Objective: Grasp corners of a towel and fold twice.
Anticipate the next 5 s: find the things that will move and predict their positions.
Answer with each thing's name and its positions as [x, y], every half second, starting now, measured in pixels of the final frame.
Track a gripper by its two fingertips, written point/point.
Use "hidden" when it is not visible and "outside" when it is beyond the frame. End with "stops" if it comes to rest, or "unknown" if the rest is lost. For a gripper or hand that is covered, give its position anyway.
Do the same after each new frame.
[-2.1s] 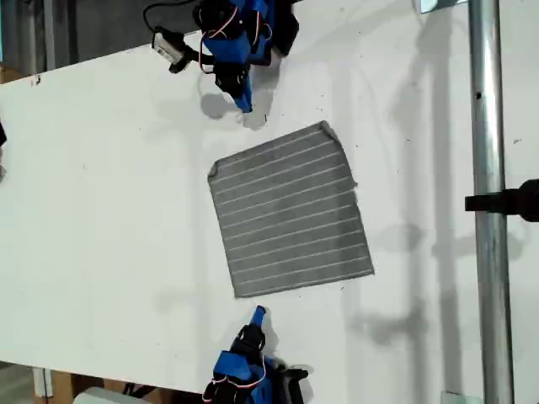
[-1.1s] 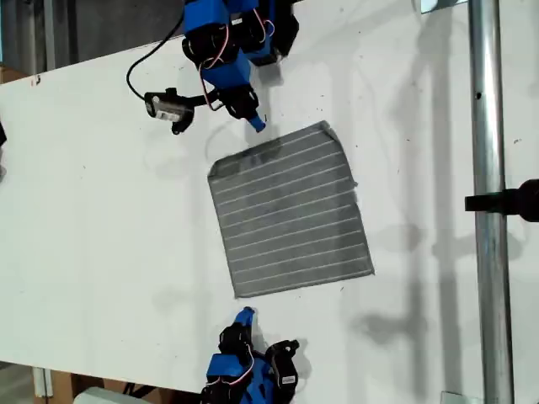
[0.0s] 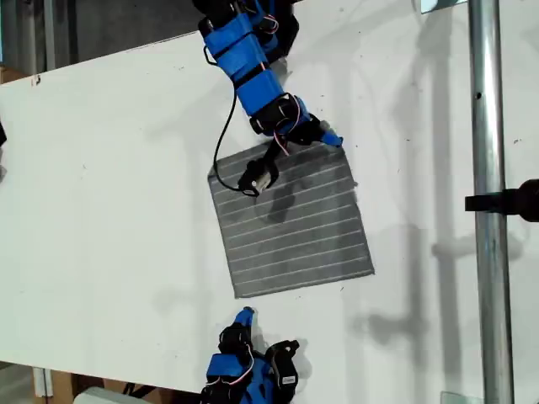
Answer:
gray striped towel: [291, 212] [291, 212] [291, 212] [289, 213] [288, 213] [288, 214] [288, 214] [288, 214] [289, 215] [287, 217] [281, 220]
robot's left gripper: [249, 305]/[249, 305] [249, 305]/[249, 305] [249, 305]/[249, 305] [250, 301]/[250, 301] [254, 298]/[254, 298] [294, 274]/[294, 274] [325, 267]/[312, 273] [340, 261]/[324, 270] [353, 266]/[336, 276] [354, 264]/[354, 265] [349, 270]/[349, 270]
robot's right gripper: [299, 125]/[327, 140] [299, 131]/[316, 142] [302, 135]/[312, 143] [302, 142]/[302, 143] [298, 145]/[299, 146] [296, 146]/[297, 147] [296, 146]/[297, 147] [296, 146]/[297, 147] [297, 151]/[298, 151] [300, 153]/[300, 153] [311, 153]/[312, 153]

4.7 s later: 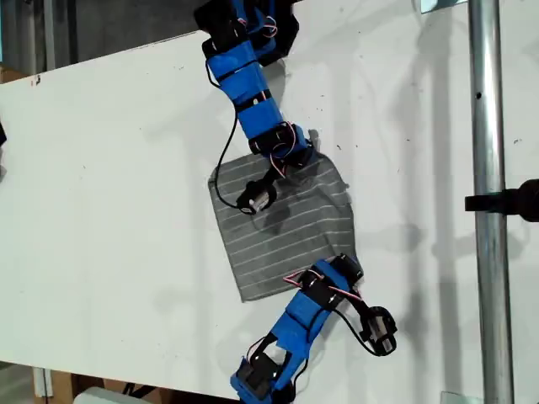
gray striped towel: [286, 217] [278, 221] [269, 224] [262, 227] [260, 226] [259, 226] [258, 225] [259, 224] [259, 224] [259, 224] [260, 231]
robot's left gripper: [353, 266]/[353, 266] [347, 272]/[347, 272] [295, 276]/[295, 276] [245, 274]/[245, 275] [244, 285]/[244, 285] [264, 281]/[264, 282] [273, 287]/[273, 288] [268, 299]/[266, 309] [261, 309]/[261, 311] [265, 304]/[265, 306] [266, 305]/[265, 306]
robot's right gripper: [301, 152]/[301, 152] [320, 153]/[320, 153] [276, 157]/[276, 157] [225, 172]/[225, 172] [221, 169]/[221, 169] [247, 166]/[247, 166] [246, 164]/[246, 164] [243, 145]/[255, 163] [232, 108]/[234, 132] [241, 129]/[241, 152] [249, 173]/[249, 192]

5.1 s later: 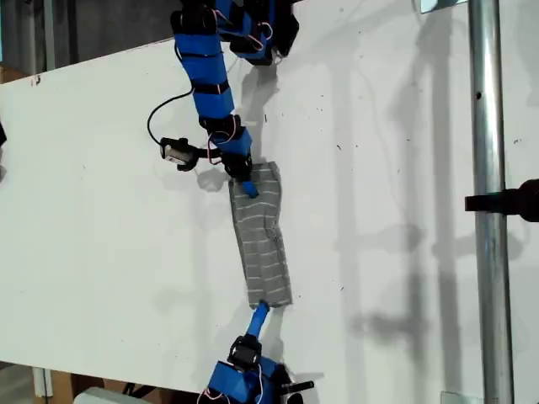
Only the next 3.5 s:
gray striped towel: [260, 234] [263, 164] [263, 171] [266, 184] [267, 190] stops
robot's right gripper: [250, 177]/[250, 189] [245, 111]/[245, 111] [248, 150]/[248, 151] [251, 184]/[254, 196] [231, 185]/[231, 195] [242, 113]/[242, 113] [259, 99]/[258, 102] [260, 99]/[259, 102]

